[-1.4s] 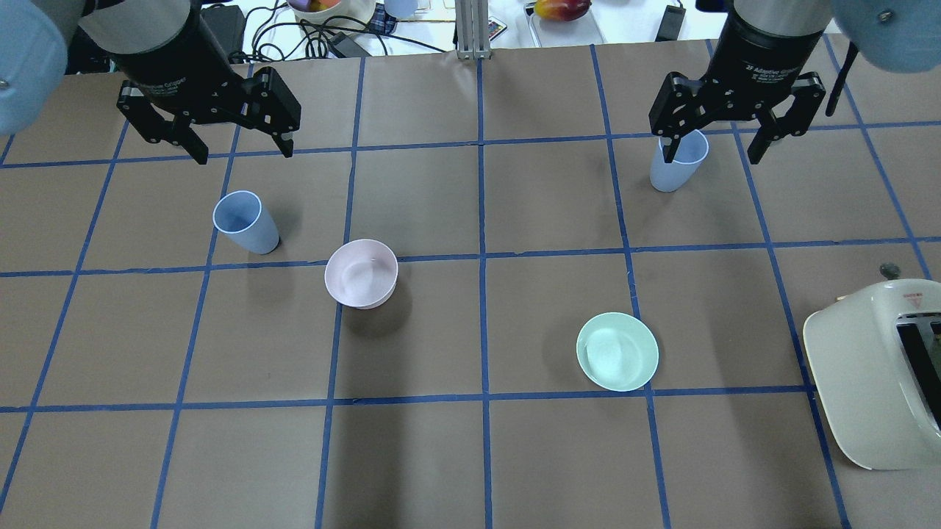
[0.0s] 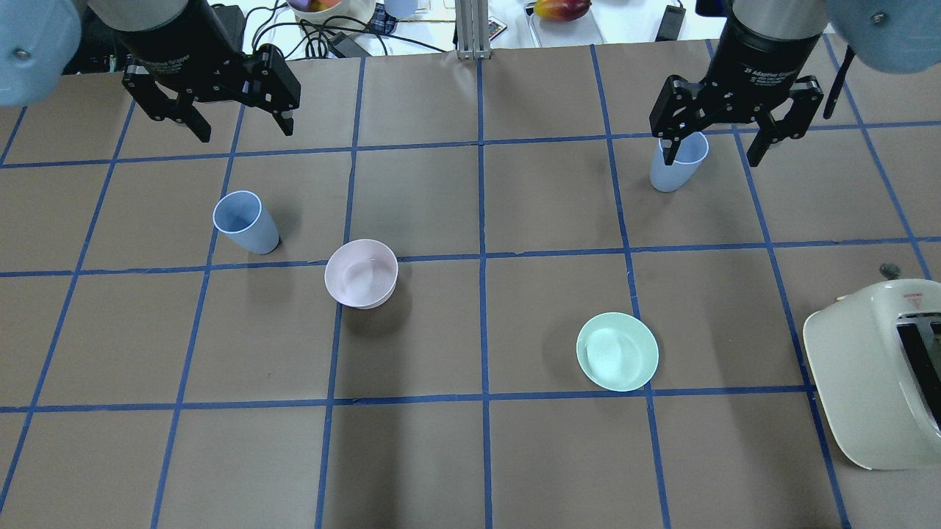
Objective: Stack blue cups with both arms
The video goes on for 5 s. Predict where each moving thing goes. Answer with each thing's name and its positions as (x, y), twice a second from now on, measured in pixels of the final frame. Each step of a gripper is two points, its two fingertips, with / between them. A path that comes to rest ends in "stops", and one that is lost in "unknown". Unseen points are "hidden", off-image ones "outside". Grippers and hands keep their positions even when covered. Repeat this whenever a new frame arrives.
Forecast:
blue cup: (246, 222) (246, 222) (246, 222) (246, 222) (246, 222) (246, 223) (255, 211) (312, 160) (397, 157) (468, 171) (481, 175)
blue cup: (678, 159) (678, 159) (678, 159) (678, 159) (678, 159) (678, 159) (678, 159) (678, 159) (681, 153) (688, 141) (683, 134)
robot's left gripper: (213, 137)/(288, 130) (212, 141)/(288, 134) (216, 144)/(290, 138) (231, 171)/(291, 166) (242, 209)/(292, 205) (254, 226)/(278, 225) (268, 209)/(270, 209) (327, 144)/(330, 144) (426, 154)/(429, 154) (484, 162)/(486, 161) (491, 169)/(504, 168)
robot's right gripper: (669, 161)/(746, 162) (668, 156)/(744, 158) (669, 152)/(746, 154) (669, 144)/(743, 146) (695, 121)/(758, 120) (693, 132)/(748, 131) (677, 140)/(727, 141) (677, 149)/(720, 150) (696, 154)/(703, 155) (713, 138)/(716, 138) (715, 133)/(718, 133)

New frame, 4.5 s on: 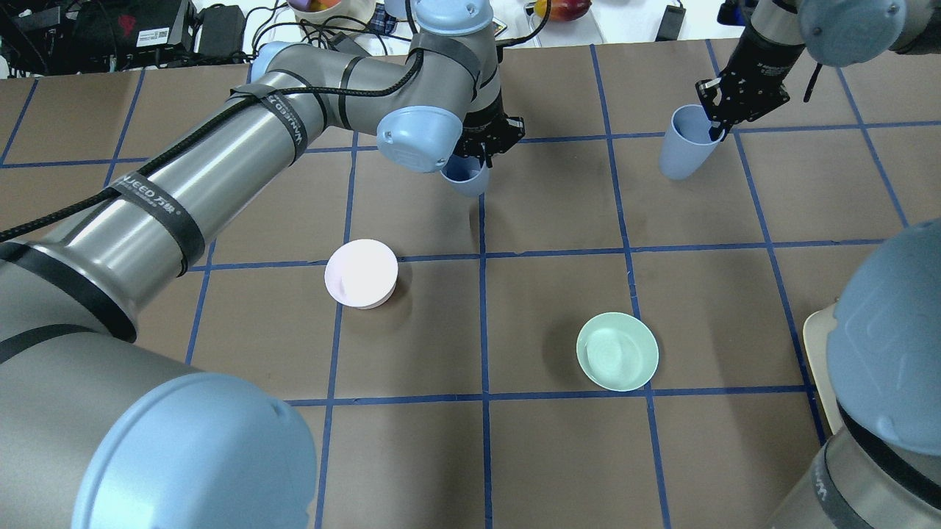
blue cup: (468, 170) (481, 174) stops
blue cup: (688, 141) (683, 134) (647, 121) (581, 122) (513, 131) (490, 139) (490, 145) (491, 154) stops
robot's left gripper: (483, 162)/(486, 161) (491, 169)/(504, 168) (436, 145)/(496, 137) (347, 160)/(418, 152) (290, 156)/(363, 144) (277, 155)/(350, 144) (263, 160)/(338, 150) (258, 162)/(332, 153) stops
robot's right gripper: (713, 138)/(716, 138) (715, 133)/(718, 133) (678, 118)/(681, 118) (574, 121)/(577, 122) (519, 134)/(521, 135) (515, 140)/(518, 140) (514, 147)/(516, 147) (501, 142)/(529, 150) (505, 112)/(565, 128) (583, 124)/(652, 128) (663, 159)/(740, 161)

